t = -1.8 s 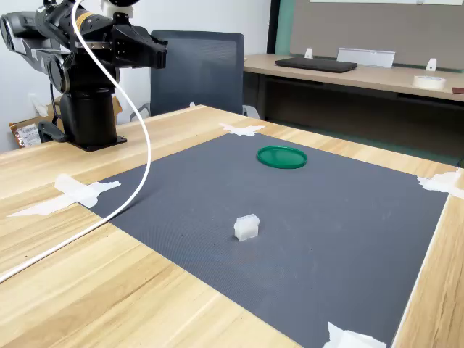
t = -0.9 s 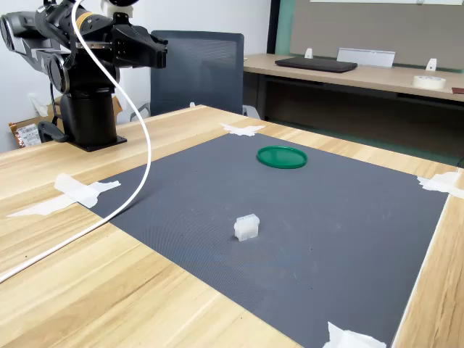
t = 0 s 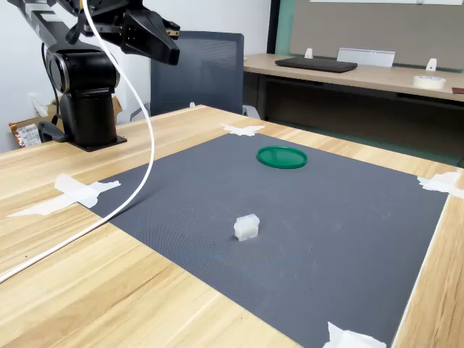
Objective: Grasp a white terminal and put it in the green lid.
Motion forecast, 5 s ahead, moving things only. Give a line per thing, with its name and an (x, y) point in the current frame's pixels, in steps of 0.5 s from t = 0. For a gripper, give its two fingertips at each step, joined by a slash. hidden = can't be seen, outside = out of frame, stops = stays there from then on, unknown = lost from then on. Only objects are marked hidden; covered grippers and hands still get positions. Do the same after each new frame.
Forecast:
black gripper: (173, 57)/(177, 56) (192, 58)/(195, 56) (192, 33)/(194, 31) (185, 28)/(187, 25) (217, 31)/(215, 30) (267, 40)/(260, 40) (294, 32)/(283, 33) (291, 58)/(273, 58) (282, 93)/(256, 91) (256, 105)/(231, 101) (237, 109)/(212, 104)

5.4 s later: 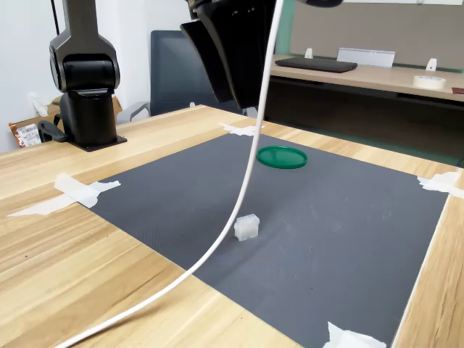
black gripper: (252, 106)/(227, 100) (245, 135)/(220, 124) (238, 163)/(214, 148) (243, 201)/(218, 181) (250, 233)/(225, 209) (250, 241)/(230, 221) (248, 240)/(234, 226) (249, 225)/(240, 217) (261, 155)/(253, 150) (273, 86)/(266, 84) (276, 104)/(269, 102)

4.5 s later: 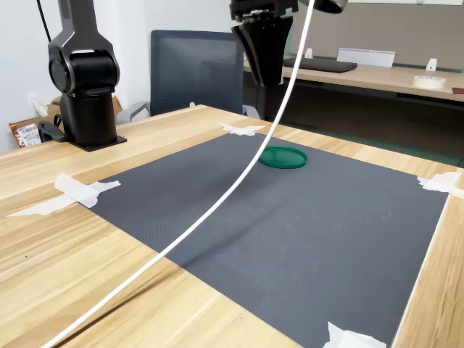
white terminal: hidden hidden hidden (279, 134) (279, 148) stops
black gripper: (273, 86)/(266, 84) (276, 104)/(269, 102) (279, 122)/(272, 120) (282, 140)/(274, 138) (283, 153)/(273, 150) (296, 138)/(278, 132) (306, 80)/(291, 77) (286, 28)/(277, 29) (254, 14)/(250, 13) outside (148, 13)/(153, 12)

